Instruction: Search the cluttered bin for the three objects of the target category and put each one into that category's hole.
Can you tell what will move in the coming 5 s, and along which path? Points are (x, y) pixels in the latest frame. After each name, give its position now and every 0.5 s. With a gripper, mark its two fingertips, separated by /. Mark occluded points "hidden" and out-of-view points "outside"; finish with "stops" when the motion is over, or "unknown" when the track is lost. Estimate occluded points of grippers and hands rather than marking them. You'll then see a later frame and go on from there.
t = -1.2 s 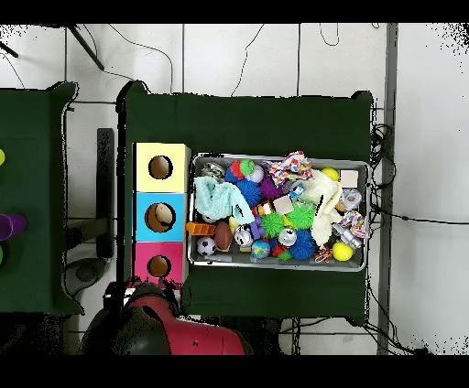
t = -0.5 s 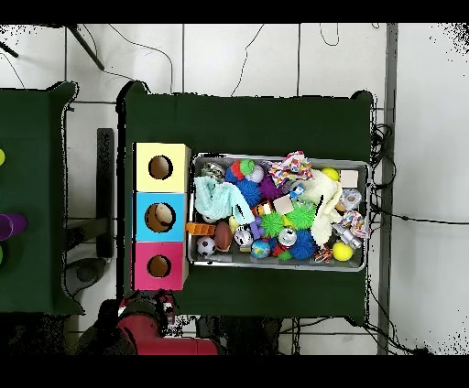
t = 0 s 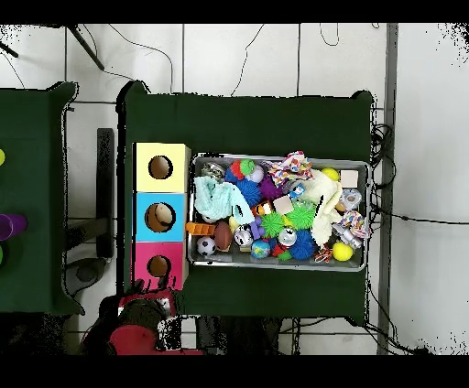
gripper: (149, 280)/(167, 276) (150, 259)/(169, 256) (167, 247)/(187, 248) (153, 269)/(172, 267) (161, 298)/(179, 296) (162, 306)/(180, 304) (154, 319)/(172, 316) (154, 309)/(172, 306) (147, 262)/(166, 259) (150, 283)/(168, 280) (148, 350)/(167, 348)

